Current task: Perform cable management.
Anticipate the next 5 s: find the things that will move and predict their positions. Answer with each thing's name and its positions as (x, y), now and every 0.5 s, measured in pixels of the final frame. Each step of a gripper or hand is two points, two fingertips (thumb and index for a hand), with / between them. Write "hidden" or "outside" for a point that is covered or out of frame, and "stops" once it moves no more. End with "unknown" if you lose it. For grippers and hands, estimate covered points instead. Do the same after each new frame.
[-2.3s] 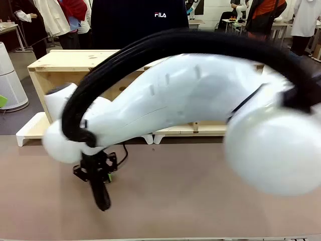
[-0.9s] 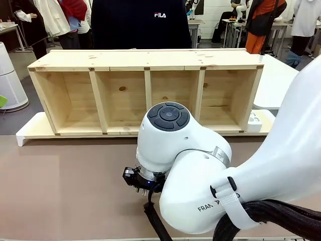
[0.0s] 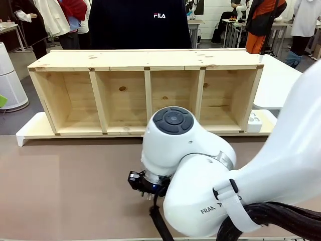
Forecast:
black power cable with plug: (156, 171) (174, 160) (192, 153) (205, 151) (216, 151) (220, 148) (223, 146) (224, 142) (224, 138) (225, 136) (226, 136)
robot's right gripper: (160, 198)/(148, 194) (173, 176)/(162, 171) (207, 154)/(197, 148) (238, 149)/(229, 142) (262, 147)/(253, 140) (280, 144)/(269, 140) (278, 144)/(267, 139) (280, 144)/(268, 139) (310, 131)/(298, 125) (291, 101)/(279, 98) (285, 95)/(273, 94)

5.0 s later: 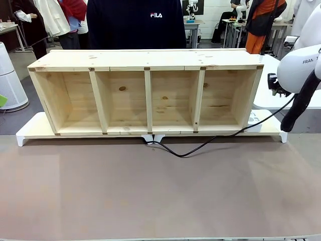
black power cable with plug: (226, 136) (223, 137) (223, 137) (223, 137) (223, 137) (223, 137) (223, 137) (222, 136) (220, 136) (217, 137) (217, 136)
human hand: outside outside outside outside outside outside (275, 86)/(282, 89) (275, 87)/(281, 91) (274, 89)/(280, 93) (270, 88)/(275, 93) (268, 83)/(273, 89)
robot's right gripper: (285, 95)/(273, 94) (274, 92)/(263, 92) (274, 93)/(263, 92) (274, 93)/(263, 92) (274, 93)/(263, 92) (274, 93)/(263, 92) (274, 93)/(263, 92) (274, 93)/(263, 92) (274, 93)/(263, 92) (283, 92)/(258, 91) (285, 92)/(259, 91)

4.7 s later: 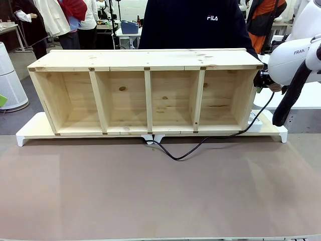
black power cable with plug: (217, 137) (218, 136) (219, 135) (219, 133) (220, 132) (227, 133) (237, 134) (236, 135) (236, 136) (235, 138) (233, 139)
human hand: (268, 86)/(273, 91) (268, 82)/(272, 87) (268, 73)/(273, 78) (269, 72)/(274, 76) (269, 70)/(274, 75) (265, 59)/(270, 63) (261, 46)/(264, 49) (263, 57)/(265, 61) (261, 78)/(261, 83) (258, 97)/(257, 103) (254, 106)/(256, 110)

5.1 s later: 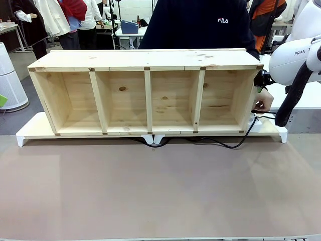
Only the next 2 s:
human hand: (253, 108)/(256, 111) (252, 109)/(255, 112) (252, 110)/(255, 112) (254, 91)/(258, 94) outside

